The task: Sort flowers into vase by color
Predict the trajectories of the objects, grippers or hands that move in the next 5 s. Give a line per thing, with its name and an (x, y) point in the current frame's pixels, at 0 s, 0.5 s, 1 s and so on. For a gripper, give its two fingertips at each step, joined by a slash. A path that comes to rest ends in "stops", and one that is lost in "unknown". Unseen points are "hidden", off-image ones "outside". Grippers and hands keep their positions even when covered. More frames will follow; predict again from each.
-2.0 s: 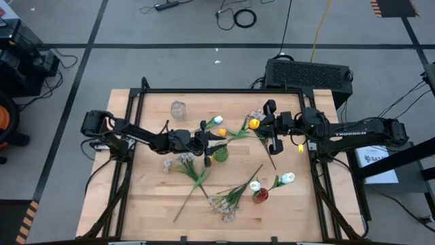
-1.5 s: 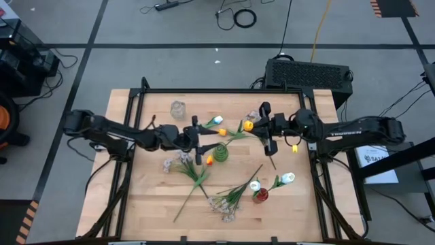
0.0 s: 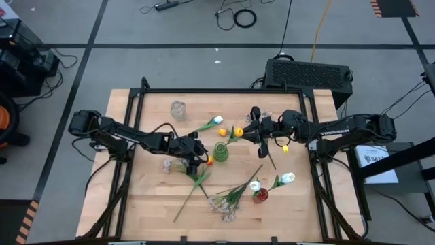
robot's left gripper: (208, 152)/(207, 161) (204, 147)/(204, 156) (200, 142)/(200, 152) (199, 139)/(200, 149) (200, 133)/(201, 143) (199, 132)/(201, 142) (191, 172)/(192, 179) (189, 183)/(191, 191) (190, 182)/(194, 196) (191, 185)/(194, 199) (190, 190)/(192, 196)
robot's right gripper: (236, 135)/(236, 133) (240, 139)/(238, 128) (248, 137)/(246, 122) (257, 127)/(258, 114) (256, 117)/(258, 106) (251, 116)/(254, 108) stops

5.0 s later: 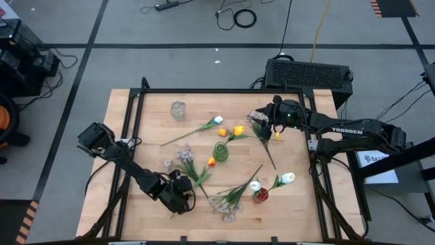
yellow tulip: (197, 184) (199, 181) (196, 168) (190, 135) (201, 118) (220, 117) (222, 115) (235, 133) (241, 132) stops
robot's left gripper: (190, 190)/(192, 196) (183, 189)/(183, 190) (182, 177)/(182, 178) (179, 136)/(179, 136) (205, 131)/(205, 132) (220, 133)/(220, 133) (221, 132)/(221, 132) (231, 146)/(231, 146) (234, 144)/(234, 144) (235, 144)/(235, 144) (229, 148)/(229, 159)
robot's right gripper: (252, 118)/(255, 111) (252, 119)/(255, 111) (252, 119)/(255, 111) (252, 119)/(255, 111) (252, 119)/(255, 111) (253, 120)/(256, 112) (256, 114)/(258, 105) (251, 134)/(248, 123) (242, 145)/(239, 133) (240, 139)/(239, 138) (241, 138)/(241, 138)

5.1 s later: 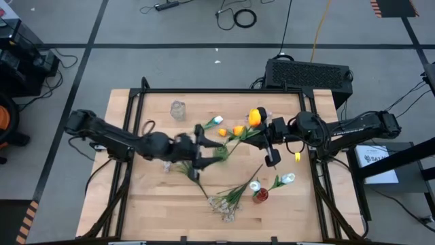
yellow tulip: (243, 133) (237, 133) (231, 133) (227, 133) (227, 133) (228, 135) (215, 132) (201, 129) (198, 129) (205, 133) (209, 134)
robot's left gripper: (224, 145)/(223, 157) (230, 129)/(232, 142) (224, 132)/(227, 145) (230, 126)/(233, 138) (231, 131)/(233, 142) (233, 137)/(233, 139) (214, 132)/(214, 132) (204, 132)/(204, 133) (203, 130)/(203, 131) (209, 134)/(209, 135) (214, 134)/(214, 137)
robot's right gripper: (241, 139)/(241, 139) (231, 139)/(231, 139) (228, 141)/(228, 140) (228, 140)/(228, 139) (228, 139)/(228, 139) (228, 141)/(228, 138) (233, 143)/(233, 133) (242, 148)/(240, 136) (250, 146)/(248, 134) stops

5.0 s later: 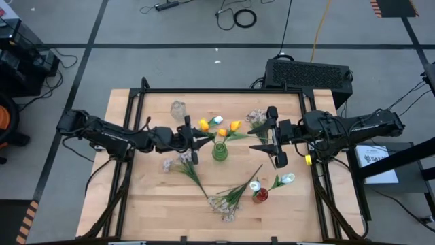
white tulip: (198, 129) (198, 129) (198, 129) (198, 129) (198, 129) (198, 129) (198, 129) (197, 127) (197, 124) (194, 120) (186, 110)
robot's left gripper: (214, 134)/(214, 137) (206, 135)/(208, 145) (186, 124)/(190, 134) (188, 123)/(192, 132) (193, 124)/(196, 132) (194, 127)/(197, 135) (195, 129)/(197, 133) (198, 131)/(198, 131) (198, 128)/(198, 128) (193, 120)/(193, 120) (182, 111)/(182, 111)

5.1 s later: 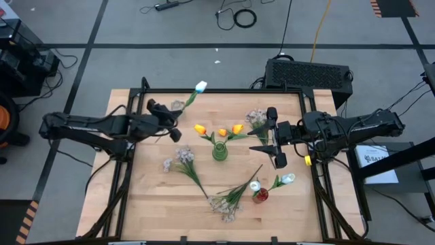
white tulip: (184, 108) (186, 126) (187, 150) (203, 154) (225, 158) (230, 155) (233, 154) (248, 148) (273, 132) (276, 126) (269, 140)
robot's left gripper: (182, 111)/(182, 111) (181, 133)/(181, 133) (186, 153)/(186, 153) (204, 159)/(204, 159) (223, 163)/(223, 164) (230, 157)/(230, 157) (230, 158)/(230, 158) (225, 158)/(226, 167) (203, 151)/(204, 165) (203, 149)/(204, 163) (202, 153)/(203, 166)
robot's right gripper: (249, 147)/(247, 135) (248, 148)/(245, 135) (235, 150)/(233, 136) (230, 162)/(226, 148) (229, 164)/(225, 150) (234, 167)/(229, 154) (231, 162)/(229, 156) (234, 158)/(234, 158) (278, 131)/(278, 130) (269, 134)/(269, 133) (265, 150)/(265, 150)

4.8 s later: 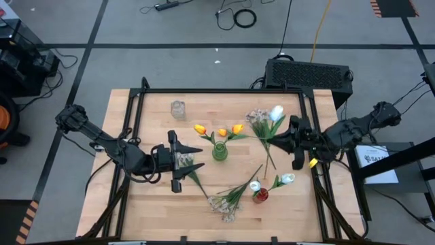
white tulip: (272, 133) (266, 150) (261, 157) (259, 161) (261, 162) (262, 162) (264, 162) (265, 162) (262, 162) (262, 161) (264, 169)
robot's right gripper: (268, 140)/(268, 140) (263, 156)/(263, 156) (258, 161)/(258, 161) (257, 165)/(257, 164) (258, 166)/(258, 164) (259, 171)/(260, 163) (272, 165)/(271, 153) (282, 160)/(280, 148) (267, 164)/(267, 153) (265, 156)/(265, 153) (267, 165)/(267, 164)

